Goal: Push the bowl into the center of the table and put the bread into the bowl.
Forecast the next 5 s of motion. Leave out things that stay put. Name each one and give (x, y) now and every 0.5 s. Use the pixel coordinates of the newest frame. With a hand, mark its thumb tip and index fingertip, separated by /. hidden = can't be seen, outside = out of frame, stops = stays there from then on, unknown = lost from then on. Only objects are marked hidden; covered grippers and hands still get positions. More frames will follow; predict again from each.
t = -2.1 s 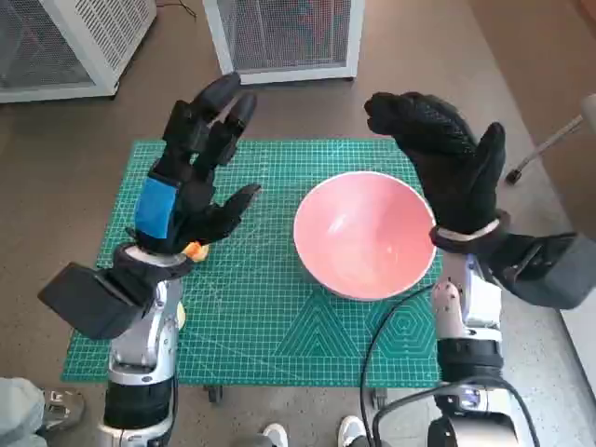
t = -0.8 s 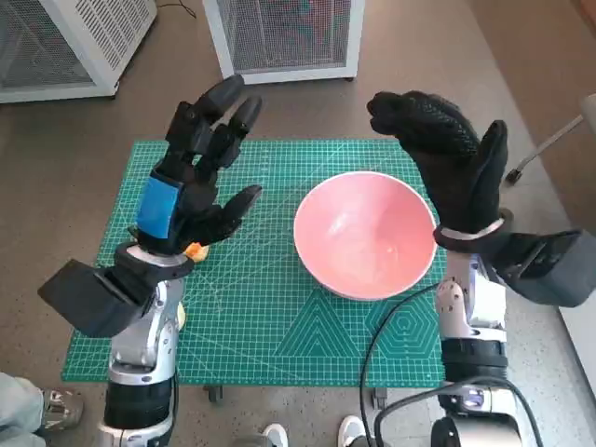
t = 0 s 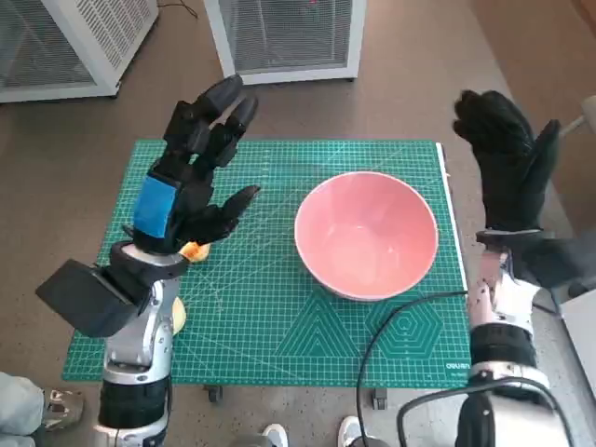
pink bowl: (365, 236) (365, 236) (365, 236) (356, 236) (334, 238) (310, 239) (300, 240) stops
left robot hand: (258, 188)/(239, 78) (256, 188)/(237, 79) (253, 190)/(234, 82) (246, 195)/(227, 88) (233, 202)/(213, 95) (225, 207)/(201, 101) (220, 211)/(193, 105) (217, 212)/(190, 108) (210, 218)/(185, 110) (196, 231)/(178, 111) (180, 246)/(172, 126)
right robot hand: (555, 122)/(466, 94) (532, 151)/(468, 139) (484, 177)/(432, 177) (446, 188)/(410, 187) (424, 185)/(387, 186) (406, 171)/(363, 176) (397, 163)/(354, 169) (409, 144)/(357, 146) (439, 135)/(365, 126) (486, 145)/(376, 116) (504, 152)/(378, 117)

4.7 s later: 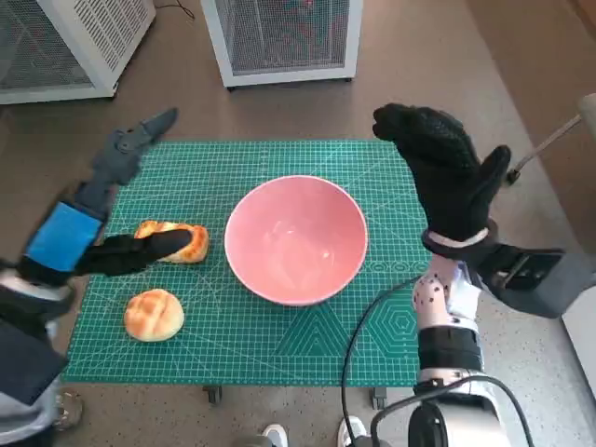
long ridged bread: (172, 241) (172, 241) (172, 241) (172, 241) (172, 241) (172, 241) (173, 238) (174, 228) (183, 198) (191, 169) (271, 185)
left robot hand: (190, 236)/(175, 112) (173, 253)/(170, 136) (160, 261)/(177, 164) (168, 264)/(187, 174) (172, 265)/(190, 191) (173, 268)/(190, 206) (173, 263)/(189, 210) (174, 251)/(191, 203) (184, 224)/(202, 174) (193, 197)/(212, 144) (257, 216)/(305, 165)
right robot hand: (505, 149)/(380, 112) (504, 154)/(376, 120) (498, 154)/(372, 121) (501, 154)/(375, 122) (503, 154)/(377, 123) (505, 156)/(378, 123) (508, 159)/(380, 126) (514, 162)/(384, 128) (517, 166)/(385, 131) stops

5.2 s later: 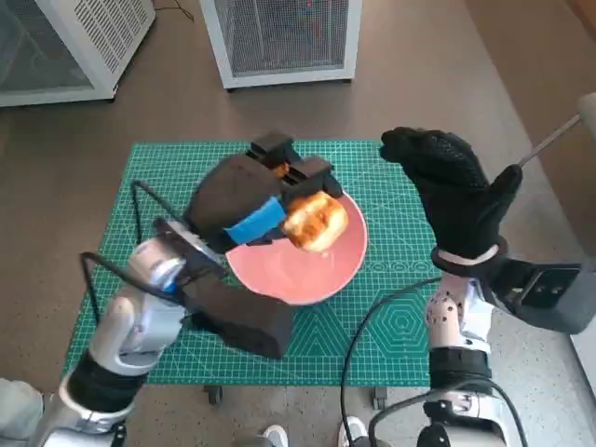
long ridged bread: (299, 206) (301, 213) (303, 216) (305, 218) (308, 230) (311, 249) (315, 268) stops
left robot hand: (282, 233)/(335, 189) (290, 241)/(337, 198) (284, 256)/(330, 193) (275, 273)/(322, 183) (243, 299)/(285, 193) (195, 331)/(228, 216) (147, 363)/(171, 238) (155, 362)/(175, 252) (150, 359)/(172, 258) (149, 353)/(165, 267) (151, 342)/(163, 278)
right robot hand: (517, 169)/(386, 135) (524, 169)/(391, 135) (522, 170)/(389, 137) (518, 172)/(386, 140) (516, 174)/(384, 142) (516, 175)/(383, 144) (516, 176)/(383, 145) (515, 175)/(384, 144) (517, 175)/(386, 144) (520, 174)/(389, 144) (521, 177)/(391, 146)

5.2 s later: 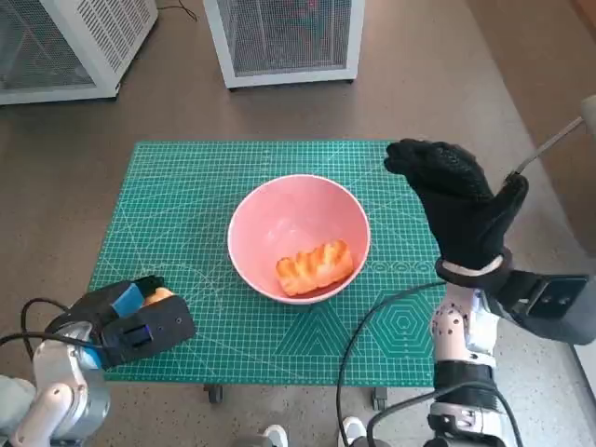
round bread bun: (154, 312) (152, 311) (186, 284) (222, 253) (261, 226) (300, 222) (307, 224) (309, 222) (304, 227) stops
left robot hand: (152, 338)/(162, 281) (151, 334)/(165, 282) (176, 305)/(201, 252) (203, 274)/(239, 219) (234, 244)/(280, 190) (274, 238)/(322, 190) (284, 242)/(326, 188) (287, 243)/(314, 163) (274, 236)/(273, 129) (242, 202)/(202, 79) (216, 184)/(170, 62)
right robot hand: (521, 178)/(392, 147) (521, 177)/(392, 148) (520, 176)/(390, 149) (518, 175)/(389, 151) (517, 176)/(388, 152) (521, 185)/(394, 155) (524, 189)/(396, 158) (521, 188)/(395, 157) (520, 183)/(393, 153) (528, 159)/(396, 128) (528, 116)/(394, 87)

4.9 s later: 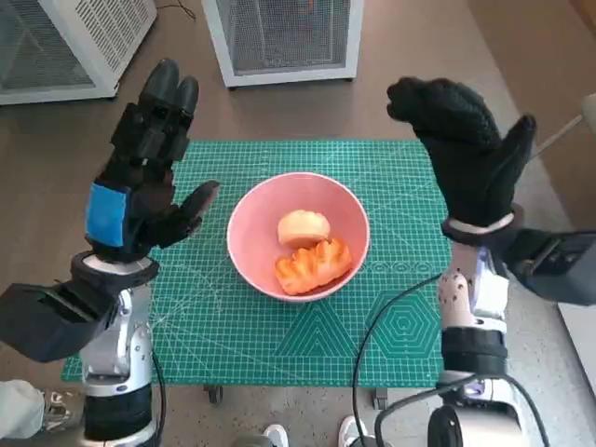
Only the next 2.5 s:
left robot hand: (217, 184)/(169, 62) (214, 183)/(177, 57) (218, 168)/(180, 34) (232, 157)/(202, 23) (236, 151)/(209, 19) (240, 151)/(212, 19)
right robot hand: (530, 118)/(395, 88) (515, 105)/(387, 75) (509, 98)/(385, 70) (497, 102)/(377, 75) (492, 115)/(375, 85) (493, 123)/(377, 90)

